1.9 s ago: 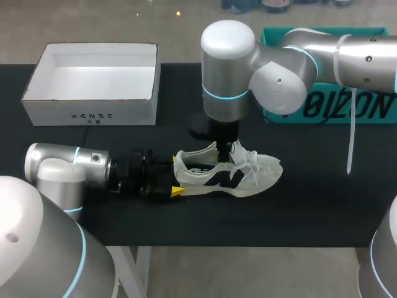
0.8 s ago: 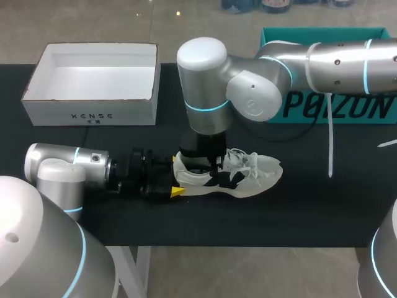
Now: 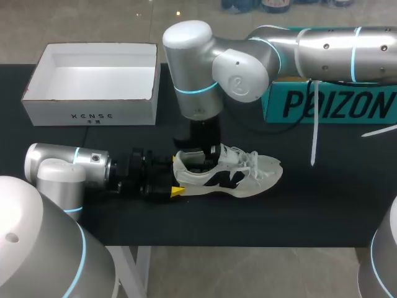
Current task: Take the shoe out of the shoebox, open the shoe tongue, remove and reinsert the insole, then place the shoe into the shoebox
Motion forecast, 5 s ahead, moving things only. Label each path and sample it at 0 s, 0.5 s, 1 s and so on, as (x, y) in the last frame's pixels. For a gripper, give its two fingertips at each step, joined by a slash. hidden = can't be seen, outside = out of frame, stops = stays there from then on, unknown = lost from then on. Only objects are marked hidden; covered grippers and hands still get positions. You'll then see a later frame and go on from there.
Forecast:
robot's right gripper: (216, 174)/(216, 174) (219, 167)/(219, 167) (218, 169)/(219, 163) (218, 170)/(219, 160) (218, 181)/(219, 171) (219, 179)/(219, 178) (218, 179)/(218, 179) (219, 178)/(219, 177) (221, 170)/(221, 169) (226, 164)/(226, 164) (221, 160)/(221, 160)

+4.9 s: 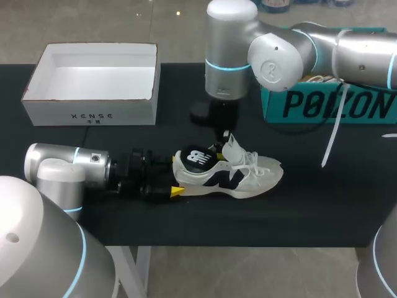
black insole: (226, 169) (221, 169) (207, 158) (215, 127) (223, 96) (231, 65) (235, 63) (236, 65) (241, 71) (254, 73) (260, 70)
robot's right gripper: (223, 160)/(223, 160) (213, 161)/(213, 161) (204, 146)/(204, 146) (198, 111)/(198, 111) (205, 68)/(205, 68) (231, 54)/(232, 54) (238, 52)/(238, 52) (238, 52)/(238, 52) (246, 60)/(247, 60) (258, 67)/(259, 67) (272, 56)/(272, 55)

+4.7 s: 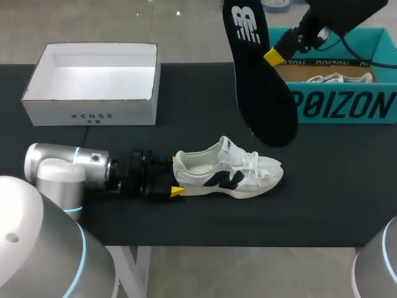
black insole: (260, 72) (261, 69) (261, 65) (262, 64) (262, 64) (262, 64) (262, 64) (262, 64) (266, 64) (274, 65) (282, 65)
robot's left gripper: (184, 169)/(184, 190) (184, 169)/(184, 190) (184, 169)/(184, 190) (184, 169)/(184, 190) (184, 168)/(183, 191) (178, 170)/(178, 196) (170, 160)/(168, 186) (168, 156)/(163, 180) (170, 150)/(164, 175) (171, 146)/(165, 172) (171, 146)/(165, 172)
robot's right gripper: (268, 63)/(268, 63) (274, 55)/(274, 55) (271, 54)/(271, 54) (271, 54)/(271, 54) (270, 54)/(271, 54) (270, 54)/(270, 54) (270, 54)/(270, 54) (270, 54)/(270, 54) (270, 54)/(270, 54) (270, 54)/(270, 54) (291, 54)/(291, 54)

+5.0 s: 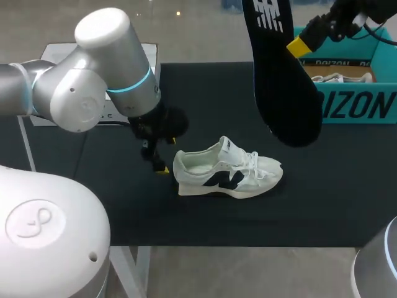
robot's left gripper: (171, 146)/(165, 172) (172, 145)/(166, 171) (190, 133)/(184, 160) (207, 141)/(202, 165) (210, 150)/(208, 165) (208, 159)/(208, 160) (209, 143)/(208, 144) (217, 144)/(216, 144) (229, 150)/(228, 150) (234, 153)/(232, 153) (234, 156)/(232, 155)

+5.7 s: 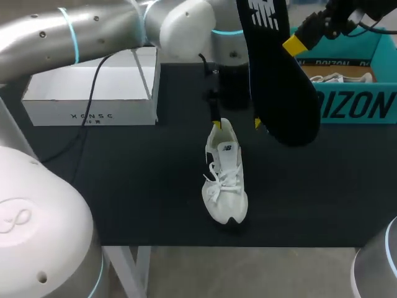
black insole: (279, 64) (279, 64) (279, 64) (279, 64) (279, 64) (279, 64) (279, 64) (282, 81) (286, 101) (290, 122) (284, 119)
robot's left gripper: (254, 128)/(223, 129) (227, 115)/(196, 125) (211, 113)/(189, 134) (204, 105)/(194, 131) (202, 105)/(200, 131) (212, 89)/(212, 116) (212, 89)/(212, 116) stops
robot's right gripper: (288, 52)/(288, 52) (288, 52)/(288, 52) (288, 52)/(288, 52) (288, 52)/(288, 52) (288, 52)/(288, 52) (288, 52)/(288, 52) (288, 52)/(288, 52) (288, 52)/(288, 52) (297, 66)/(297, 66) (302, 108)/(302, 108) (296, 107)/(296, 107)

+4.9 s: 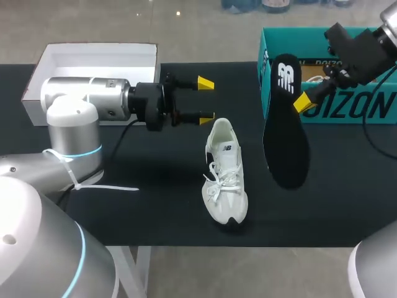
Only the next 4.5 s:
black insole: (286, 123) (278, 106) (277, 104) (254, 104) (245, 102) (235, 99) (230, 100) (228, 104) (225, 109) (225, 112)
robot's left gripper: (213, 89)/(213, 116) (222, 87)/(220, 114) (222, 87)/(221, 114) (222, 87)/(221, 114) (222, 87)/(221, 114) (227, 89)/(224, 112) (229, 98)/(228, 103) (226, 100)/(225, 101) (223, 104)/(223, 105) (221, 109)/(221, 110)
robot's right gripper: (296, 111)/(297, 111) (288, 93)/(288, 93) (287, 90)/(287, 90) (265, 91)/(265, 91) (244, 84)/(244, 84) (239, 83)/(239, 84) (239, 86)/(239, 86) (239, 85)/(242, 90) (273, 64)/(287, 74) (309, 44)/(326, 45)

